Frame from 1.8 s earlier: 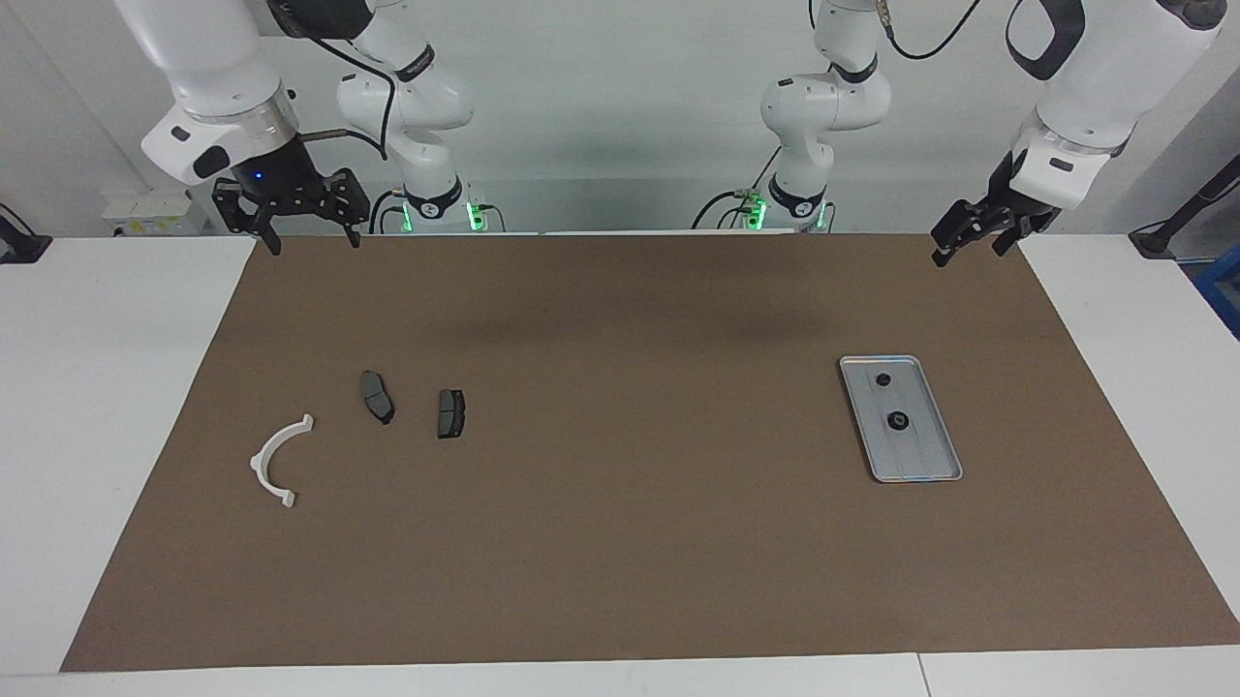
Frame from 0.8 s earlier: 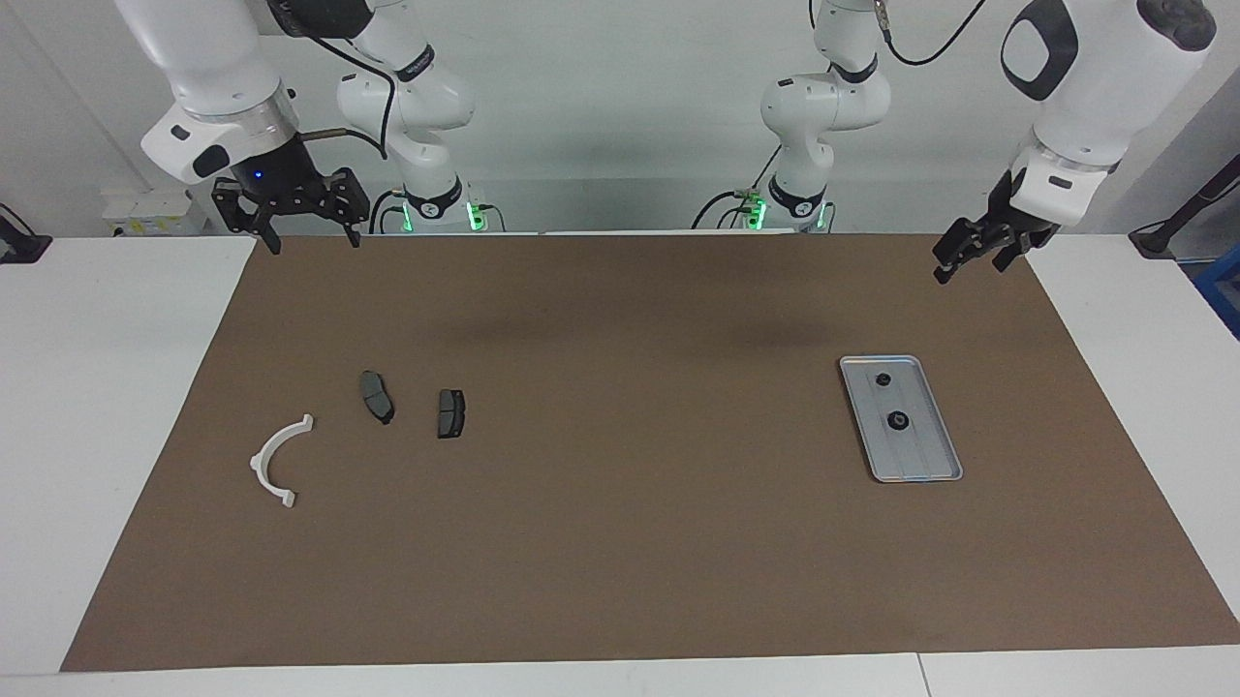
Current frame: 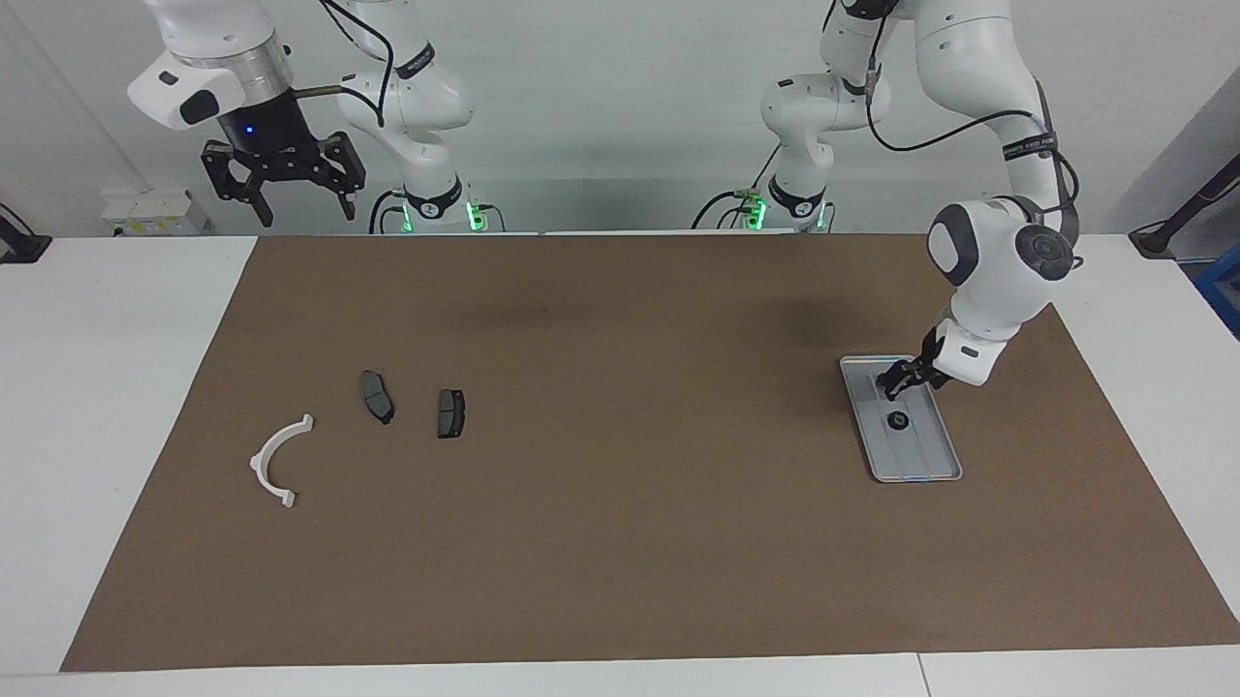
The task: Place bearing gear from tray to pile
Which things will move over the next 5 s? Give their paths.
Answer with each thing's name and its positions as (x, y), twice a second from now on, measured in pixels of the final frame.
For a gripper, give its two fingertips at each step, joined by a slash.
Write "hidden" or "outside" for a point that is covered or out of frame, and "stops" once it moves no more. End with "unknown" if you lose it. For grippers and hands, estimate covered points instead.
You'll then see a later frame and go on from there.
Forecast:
larger black bearing gear: (897, 420) (897, 420) (897, 419) (861, 411) (773, 403) (678, 403) stops
robot's left gripper: (893, 397)/(937, 385) (888, 418)/(919, 409) (886, 424)/(917, 416) (892, 418)/(908, 413) (729, 408)/(745, 398) (673, 411)/(688, 402) (675, 402)/(709, 382) (854, 357)/(902, 347) (879, 382)/(910, 377) (880, 386)/(900, 382) (882, 385)/(894, 383)
robot's right gripper: (271, 221)/(347, 215) (326, 227)/(398, 215) (426, 290)/(490, 281) (485, 369)/(542, 365) (498, 383)/(554, 379) (475, 393)/(532, 390) (472, 395)/(529, 391) (550, 382)/(603, 390) (629, 383)/(680, 397) (652, 388)/(702, 403) (661, 394)/(709, 408)

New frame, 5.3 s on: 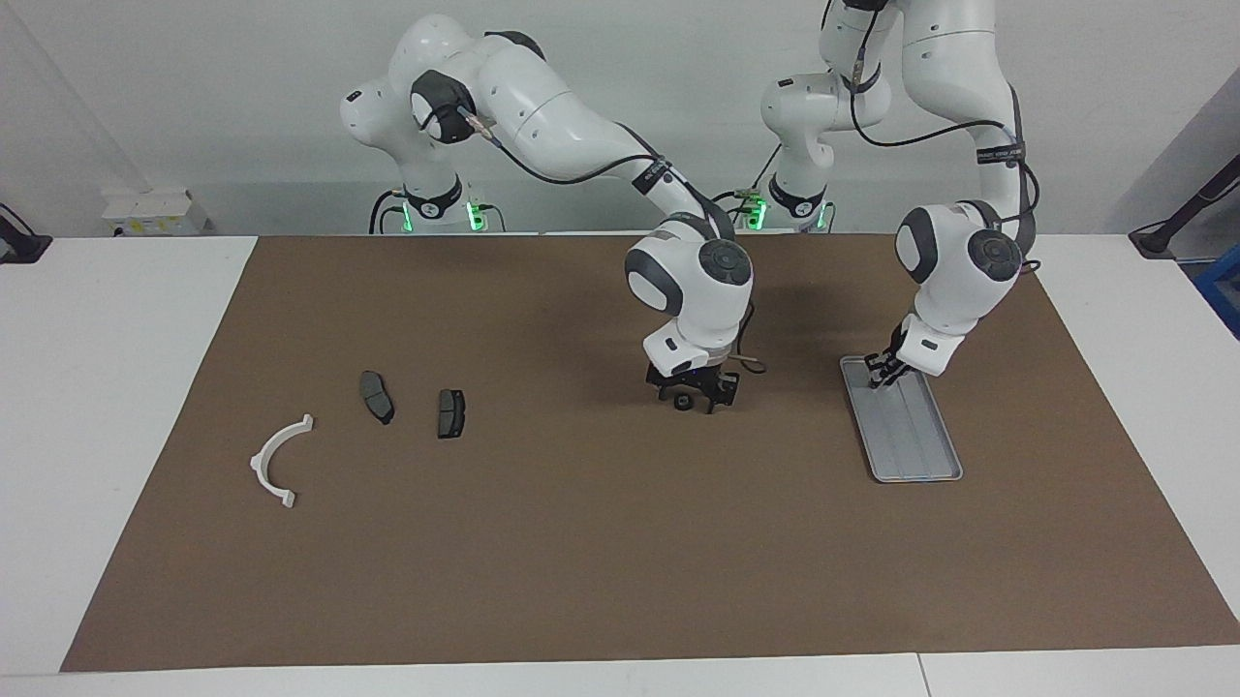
larger black bearing gear: (682, 401) (683, 401) (683, 400) (590, 372) (424, 363) (325, 427) (351, 481) (354, 489) stops
smaller black bearing gear: (880, 378) (892, 360) (896, 350) (867, 350) (757, 357) (639, 380) (638, 394) stops
robot's left gripper: (878, 385)/(889, 382) (904, 357)/(916, 353) (898, 354)/(910, 349) (887, 354)/(898, 349) (752, 357)/(763, 351) (640, 395)/(651, 389) (636, 401)/(647, 395) (639, 403)/(655, 393) (755, 369)/(798, 341) (928, 296)/(974, 275) (928, 304)/(975, 286)
robot's right gripper: (664, 398)/(708, 411) (671, 403)/(702, 412) (678, 406)/(696, 411) (611, 391)/(631, 398) (392, 363)/(418, 361) (314, 442)/(339, 438) (340, 490)/(362, 486) (342, 496)/(364, 492) (340, 495)/(379, 488) (465, 414)/(524, 420) (609, 373)/(662, 389)

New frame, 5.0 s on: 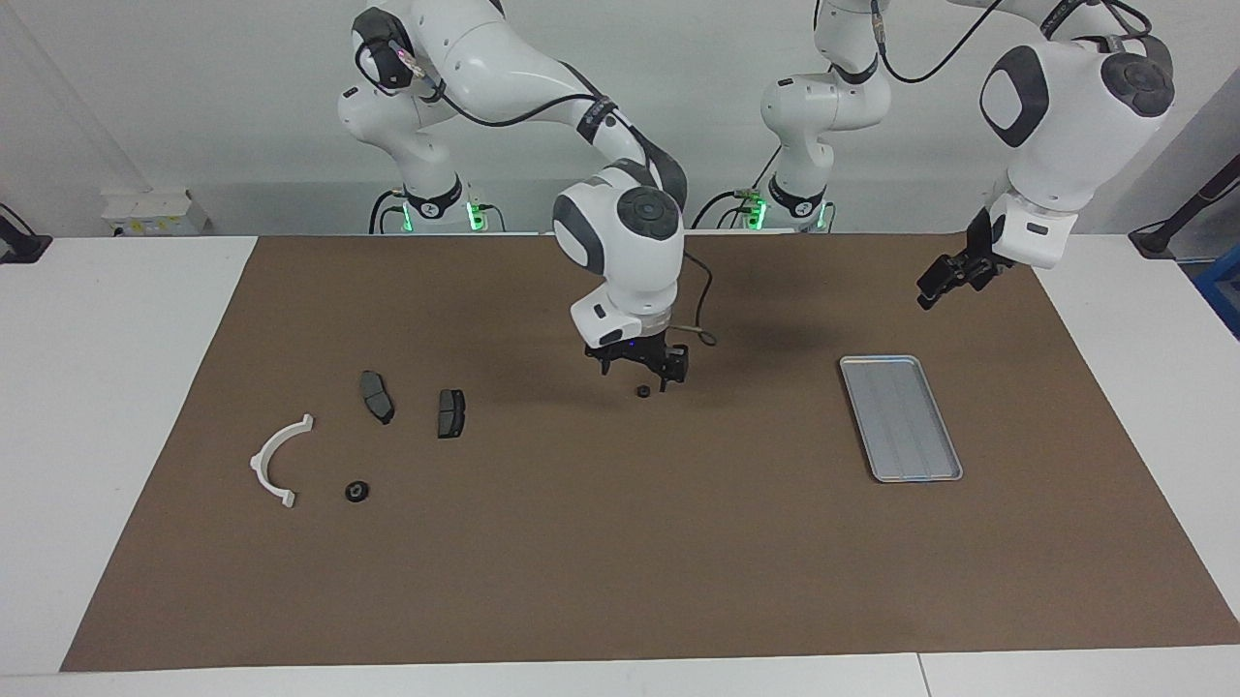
smaller black bearing gear: (643, 391) (643, 391) (643, 391) (644, 391) (645, 393) (631, 398) (540, 429) (447, 475) (427, 497) stops
robot's left gripper: (928, 304)/(975, 286) (941, 308)/(988, 290) (939, 319)/(987, 301) (940, 309)/(988, 291) (940, 308)/(988, 290) (946, 294)/(996, 276) (954, 255)/(1005, 238) (953, 255)/(1004, 239) (908, 255)/(966, 244) (919, 255)/(980, 244) (924, 254)/(987, 246)
robot's right gripper: (609, 373)/(661, 389) (628, 395)/(675, 411) (619, 398)/(665, 415) (624, 398)/(660, 411) (635, 399)/(654, 406) (635, 400)/(645, 403) (523, 432)/(535, 434) (424, 496)/(436, 495) (420, 505)/(434, 503) (399, 505)/(454, 495) (383, 507)/(441, 498)

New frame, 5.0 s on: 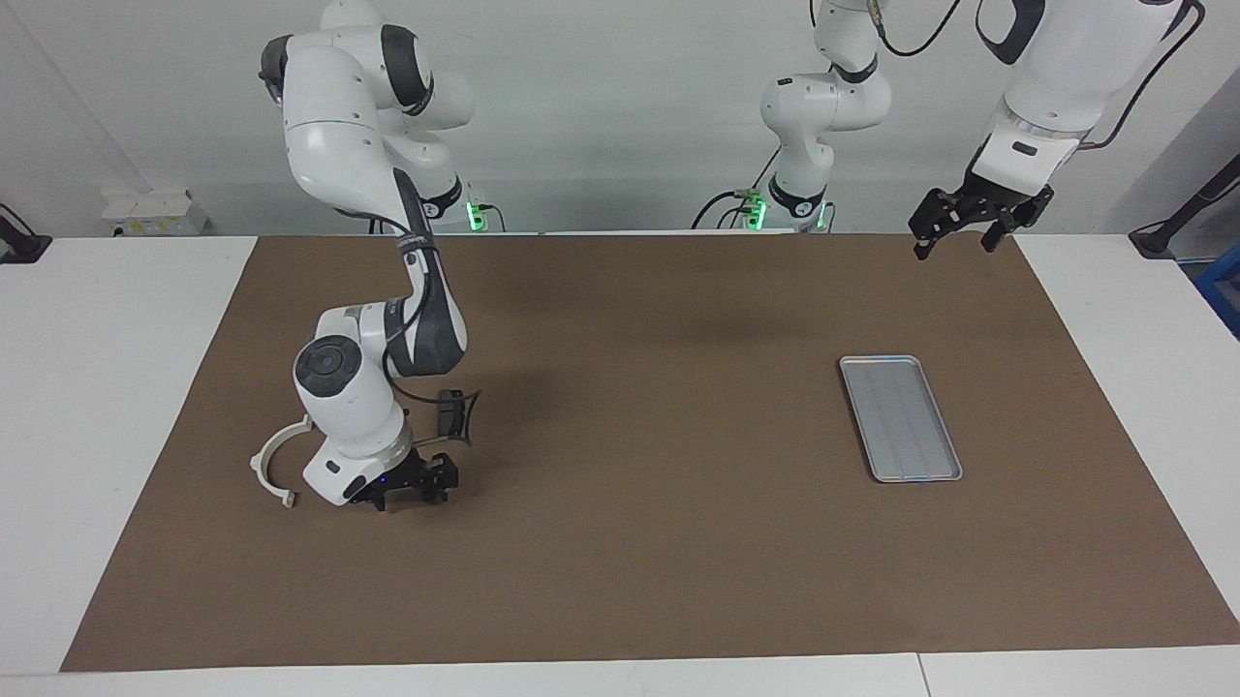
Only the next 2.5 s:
robot's right gripper: (384, 506)/(442, 498) (353, 478)/(416, 469) (299, 353)/(371, 345) (273, 258)/(346, 252) stops

